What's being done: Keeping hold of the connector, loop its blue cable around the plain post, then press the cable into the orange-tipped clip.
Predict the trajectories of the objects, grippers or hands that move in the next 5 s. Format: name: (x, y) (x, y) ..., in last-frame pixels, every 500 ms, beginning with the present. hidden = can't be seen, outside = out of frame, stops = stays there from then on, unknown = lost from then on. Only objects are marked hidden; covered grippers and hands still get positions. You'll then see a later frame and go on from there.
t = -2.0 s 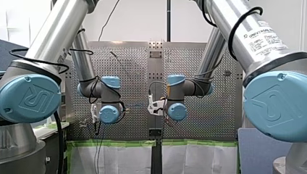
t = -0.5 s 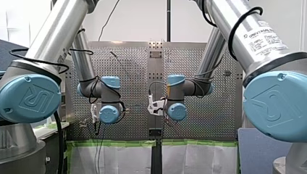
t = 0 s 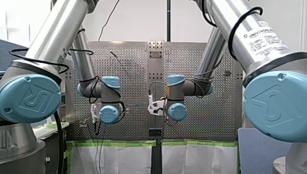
blue cable with connector: (102, 136) (102, 136) (102, 136) (102, 136) (102, 136) (102, 136) (102, 137) (102, 140) (102, 141) (100, 142) (99, 138)
robot's left gripper: (121, 106) (121, 106) (121, 106) (121, 106) (121, 106) (121, 106) (120, 108) (120, 114) (120, 114) (120, 114) (116, 112)
robot's right gripper: (165, 103) (165, 103) (165, 103) (165, 103) (165, 103) (165, 103) (165, 102) (165, 102) (161, 112) (162, 126) (165, 117)

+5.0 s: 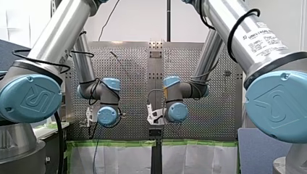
blue cable with connector: (99, 138) (103, 126) (102, 122) (101, 117) (98, 111) (92, 104) (90, 100) (86, 99) (85, 98) (88, 97) (91, 98)
robot's left gripper: (116, 112) (118, 96) (117, 78) (111, 58) (105, 37) (101, 40) (98, 41) (98, 48) (99, 56) (102, 63) (105, 69)
robot's right gripper: (165, 117) (162, 93) (166, 68) (164, 53) (163, 55) (159, 55) (157, 42) (155, 42) (154, 47) (154, 60) (153, 77)

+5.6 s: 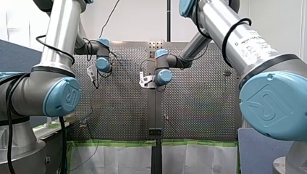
blue cable with connector: (94, 99) (98, 97) (102, 95) (106, 95) (109, 97) (113, 98) (115, 100) (117, 101) (118, 101) stops
robot's right gripper: (152, 85) (150, 100) (150, 115) (157, 128) (165, 143) (175, 160) outside outside outside (188, 172) (189, 167)

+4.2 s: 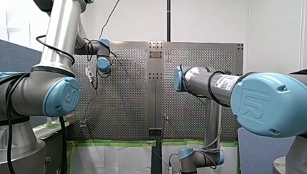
blue cable with connector: (118, 101) (118, 100) (118, 98) (118, 97) (117, 95) stops
robot's left gripper: (106, 70) (106, 70) (106, 70) (106, 71) (106, 71) (106, 71) (106, 71) (104, 73) (100, 75) (96, 75) (94, 76)
robot's right gripper: outside (188, 170) (190, 162) (184, 143) (183, 126) (185, 115) (186, 123) stops

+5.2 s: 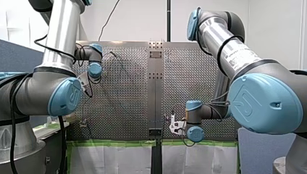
robot's left gripper: (96, 77) (98, 89) (98, 91) (101, 89) (94, 85) (98, 65) (94, 43) (99, 21) (106, 24) (106, 37) (104, 39)

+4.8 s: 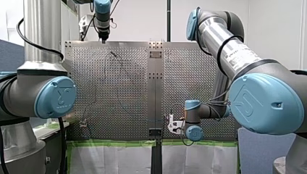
robot's left gripper: (104, 39) (104, 39) (114, 39) (126, 44) (135, 54) (128, 63) (125, 67) (119, 72) (118, 77) (116, 86) (116, 95)

